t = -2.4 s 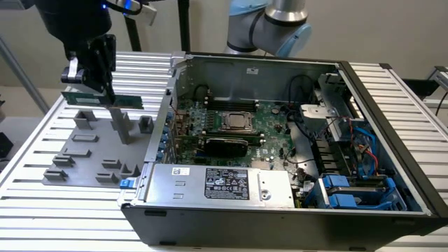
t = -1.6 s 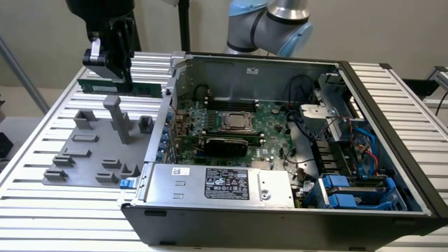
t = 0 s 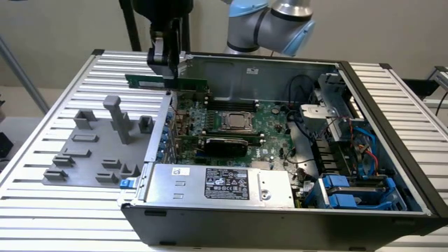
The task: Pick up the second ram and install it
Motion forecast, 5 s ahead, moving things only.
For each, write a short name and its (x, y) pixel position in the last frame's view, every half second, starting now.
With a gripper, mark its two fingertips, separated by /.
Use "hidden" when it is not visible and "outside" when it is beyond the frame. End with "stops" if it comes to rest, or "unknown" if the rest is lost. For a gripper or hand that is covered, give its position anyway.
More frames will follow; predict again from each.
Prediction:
green RAM stick: (167, 83) (180, 84) (194, 84) (207, 84) (219, 84) (228, 84) (235, 84) (239, 84) stops
black two-finger gripper: (170, 87)/(172, 83) (184, 87)/(186, 84) (198, 87)/(200, 84) (212, 87)/(213, 84) (223, 87)/(224, 84) (232, 87)/(233, 84) (239, 87)/(239, 83) (243, 87)/(243, 83) stops

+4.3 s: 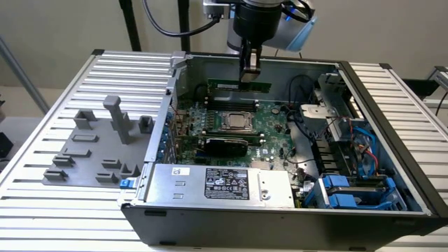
green RAM stick: (239, 86) (239, 86) (239, 86) (239, 86) (239, 88) (239, 90) (239, 92) (239, 95) (238, 100) (238, 104) (237, 107)
black two-finger gripper: (244, 89)/(244, 85) (244, 89)/(244, 85) (244, 89)/(244, 85) (244, 89)/(244, 85) (243, 90)/(243, 87) (243, 93)/(243, 89) (243, 95)/(243, 92) (243, 98)/(243, 95) (242, 103)/(242, 99) (242, 107)/(242, 103) (242, 110)/(242, 107)

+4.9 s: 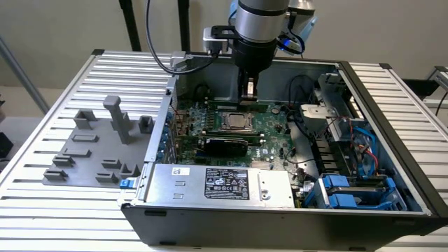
green RAM stick: (237, 107) (237, 108) (237, 109) (237, 109) (237, 109) (237, 110) (237, 112) (236, 115) (235, 118) (235, 121) (234, 124)
black two-finger gripper: (242, 110)/(242, 106) (242, 111)/(242, 107) (242, 111)/(242, 108) (242, 112)/(242, 109) (242, 112)/(242, 109) (241, 113)/(241, 109) (241, 115)/(241, 112) (240, 118)/(240, 115) (240, 121)/(240, 118) (239, 124)/(239, 120) (238, 127)/(238, 123)

